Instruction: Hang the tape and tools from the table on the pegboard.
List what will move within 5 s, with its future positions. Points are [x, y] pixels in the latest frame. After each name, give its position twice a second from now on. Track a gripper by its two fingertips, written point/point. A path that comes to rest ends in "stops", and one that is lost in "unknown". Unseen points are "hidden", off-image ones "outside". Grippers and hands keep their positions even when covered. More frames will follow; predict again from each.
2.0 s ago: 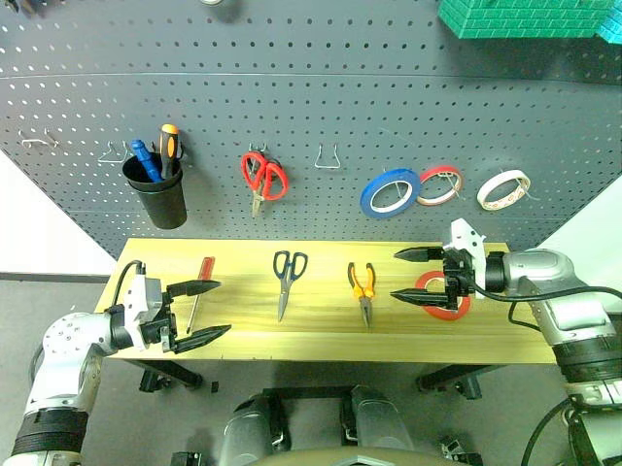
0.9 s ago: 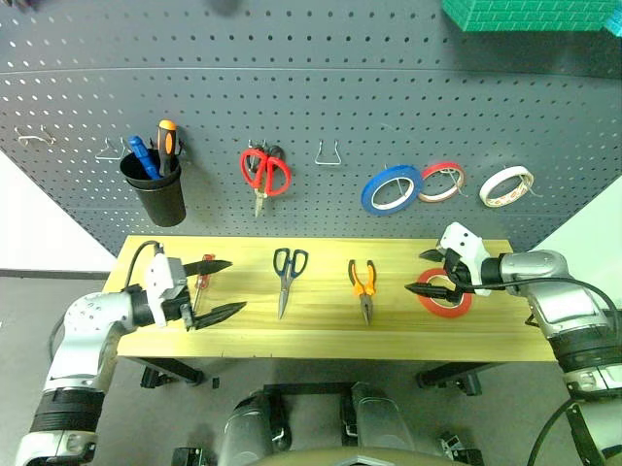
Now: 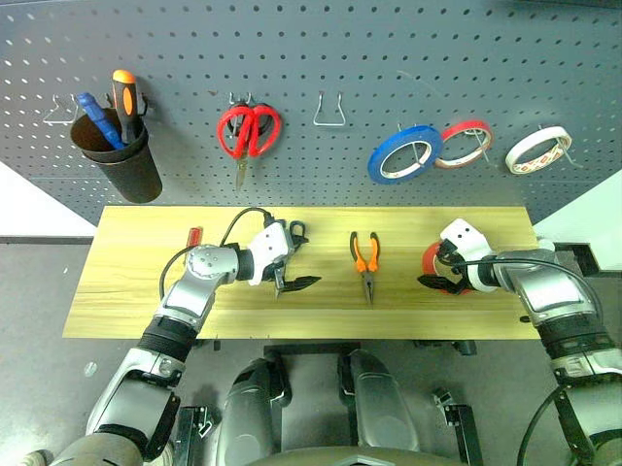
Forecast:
wide red tape roll: [449, 267] [451, 266] [442, 252] [445, 246] [461, 203] [463, 174] [455, 178] [441, 176] [432, 176] [434, 178] [440, 174]
orange and black pliers: [366, 263] [367, 260] [365, 260] [366, 262] [361, 265] [358, 271] stops
blue-handled scissors: [286, 251] [283, 249] [282, 249] [284, 250] [281, 255] [280, 262] [280, 267] stops
red-handled screwdriver: [190, 263] [189, 260] [187, 261] [189, 262] [187, 269] [186, 276] stops
left gripper: [309, 240]/[322, 278] [327, 240]/[340, 278] [327, 236]/[340, 275] [313, 237]/[324, 281] [296, 215]/[307, 267] [287, 184]/[300, 239] [285, 175]/[300, 231] [282, 173]/[298, 227] [276, 188]/[293, 236] [268, 219]/[286, 258] [268, 240]/[285, 276]
right gripper: [436, 255]/[417, 279] [434, 251]/[416, 277] [429, 256]/[424, 267] [435, 257]/[427, 269] [450, 221]/[438, 234] [450, 193]/[437, 207] [441, 195]/[430, 208] [432, 190]/[417, 206] [433, 202]/[410, 227] [426, 237]/[402, 261] [400, 251]/[373, 263]

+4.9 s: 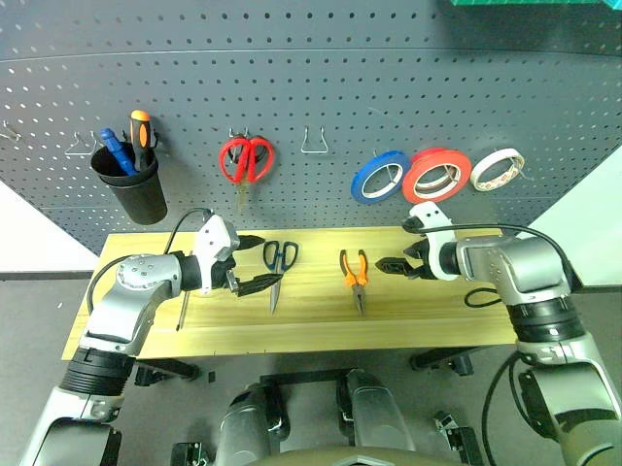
wide red tape roll: [436, 177] [452, 161] [466, 147] [470, 143] [471, 142] [471, 142] [469, 144] [451, 161] [432, 175] [432, 184] [440, 185]
orange and black pliers: [355, 278] [360, 267] [363, 257] [363, 255] [363, 254] [361, 250] [359, 239] [363, 218] [347, 144] [311, 91] [306, 65]
blue-handled scissors: [278, 271] [280, 258] [280, 248] [279, 245] [279, 244] [278, 244] [276, 245] [275, 257] [274, 269] [278, 273] [282, 274]
red-handled screwdriver: [187, 283] [187, 272] [183, 262] [181, 260] [179, 259] [178, 259] [177, 262] [179, 273] [181, 283] [186, 285] [193, 283]
left gripper: [265, 240]/[283, 276] [276, 241]/[296, 276] [287, 240]/[305, 274] [285, 245]/[301, 279] [283, 248]/[299, 282] [281, 248]/[297, 283] [273, 245]/[286, 284] [257, 218]/[272, 263] [226, 185]/[246, 234] [201, 174]/[226, 220] [194, 179]/[222, 221]
right gripper: [401, 251]/[375, 263] [393, 249]/[366, 262] [378, 245]/[352, 259] [372, 242]/[348, 254] [368, 242]/[344, 255] [363, 245]/[351, 255] [363, 238]/[350, 247] [369, 219]/[355, 233] [355, 152]/[337, 165] [317, 99]/[298, 109] [308, 79]/[290, 85]

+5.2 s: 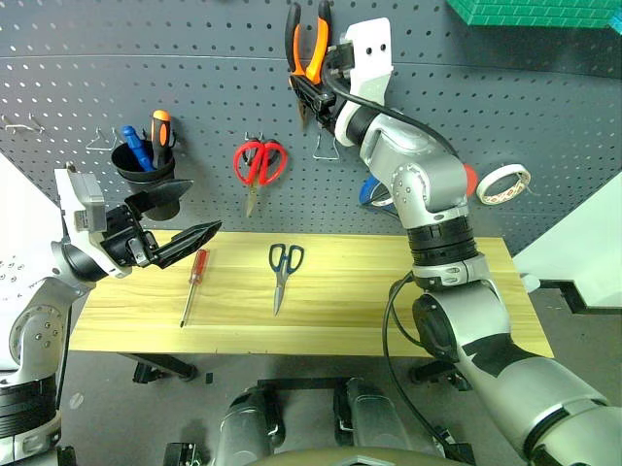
wide red tape roll: [443, 184] [443, 184] [443, 184] [443, 185] [446, 189] [462, 194] [464, 188] [472, 182] [483, 168] [479, 159] [480, 158]
orange and black pliers: [307, 56] [327, 92] [332, 119] [332, 141] [335, 142] [351, 143] [350, 137] [355, 128] [361, 107] [355, 96] [354, 95]
blue-handled scissors: [284, 274] [284, 274] [284, 274] [284, 274] [286, 275] [294, 274] [294, 271] [296, 265] [294, 254] [290, 250] [278, 256]
red-handled screwdriver: [195, 282] [195, 282] [195, 282] [196, 283] [198, 283] [206, 280] [206, 277] [207, 271] [204, 259] [197, 257] [195, 257]
left gripper: [193, 182]/[222, 222] [197, 186]/[224, 228] [201, 192]/[226, 232] [207, 204]/[234, 238] [222, 225]/[256, 247] [245, 250]/[287, 260] [257, 263]/[294, 268] [266, 269]/[300, 273] [272, 263]/[306, 267] [282, 259]/[311, 262] [269, 266]/[290, 269]
right gripper: [307, 74]/[290, 78] [328, 104]/[312, 107] [341, 104]/[314, 113] [355, 126]/[322, 150] [360, 206]/[350, 243] [370, 239]/[365, 275] [374, 228]/[371, 264] [373, 221]/[372, 259] [375, 225]/[373, 263] [377, 229]/[374, 267] [377, 219]/[374, 258]

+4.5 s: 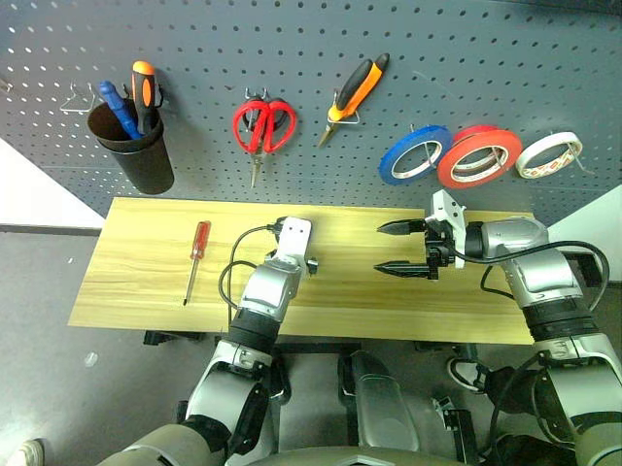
wide red tape roll: [479, 159] [480, 158] [481, 156] [484, 158] [473, 168] [461, 179] [457, 183] [457, 183] [456, 183] [457, 182] [462, 181]
orange and black pliers: [355, 96] [354, 95] [352, 93] [356, 95] [354, 108] [349, 123] [345, 128] stops
blue-handled scissors: [290, 250] [278, 256] [266, 261] [262, 259] [249, 248] [243, 207] [249, 178] [264, 175] [265, 168] [269, 166] [270, 166]
red-handled screwdriver: [197, 257] [195, 257] [194, 257] [196, 256] [198, 263] [200, 271] stops
left gripper: [282, 259]/[311, 262] [269, 266]/[290, 269] [256, 273]/[269, 276] [251, 273]/[260, 276] [240, 264]/[250, 269] [234, 226]/[245, 233] [238, 201]/[249, 208] [251, 198]/[260, 205] [246, 189]/[267, 195] [229, 197]/[268, 206] [205, 229]/[244, 242]
right gripper: [377, 229]/[374, 267] [377, 219]/[374, 258] [378, 210]/[374, 250] [380, 197]/[375, 240] [387, 184]/[386, 230] [394, 168]/[392, 217] [396, 161]/[392, 211] [396, 163]/[392, 212] [398, 163]/[391, 212] [383, 176]/[378, 223] [345, 210]/[348, 254]

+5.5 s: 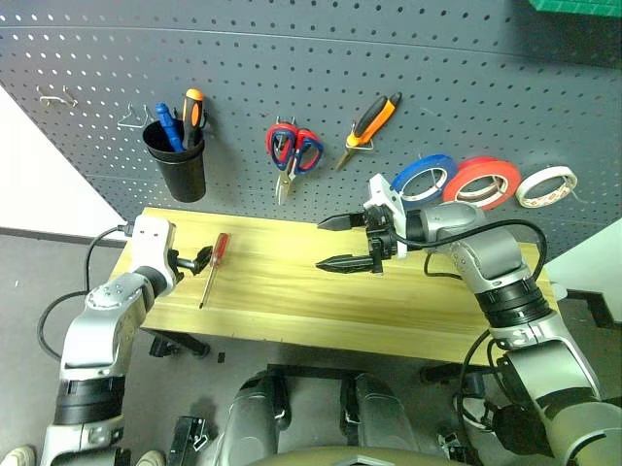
wide red tape roll: [482, 186] [508, 167] [526, 152] [519, 149] [516, 154] [493, 174] [467, 192] [465, 196] stops
orange and black pliers: [369, 128] [386, 96] [397, 72] [387, 71] [388, 77] [376, 109] [363, 135] [357, 142] stops
blue-handled scissors: [292, 161] [292, 133] [289, 113] [284, 113] [286, 118] [289, 145] [285, 168] [283, 172] stops
red-handled screwdriver: [215, 265] [212, 248] [207, 237] [201, 244] [201, 251] [197, 220] [169, 121] [131, 47] [151, 81] [162, 120] [173, 152]
left gripper: [171, 241]/[212, 248] [175, 229]/[215, 234] [190, 221]/[226, 223] [197, 231]/[208, 232] [199, 233]/[212, 235] [197, 200]/[214, 206] [161, 105]/[185, 113] [115, 23]/[145, 27] [133, 63]/[164, 76] [142, 112]/[177, 134] [163, 179]/[197, 209]
right gripper: [317, 225]/[315, 265] [333, 218]/[330, 254] [349, 221]/[344, 256] [352, 217]/[348, 252] [351, 205]/[351, 243] [360, 185]/[364, 230] [370, 132]/[368, 178] [379, 103]/[372, 146] [384, 117]/[377, 160] [388, 136]/[384, 177] [387, 176]/[387, 215]

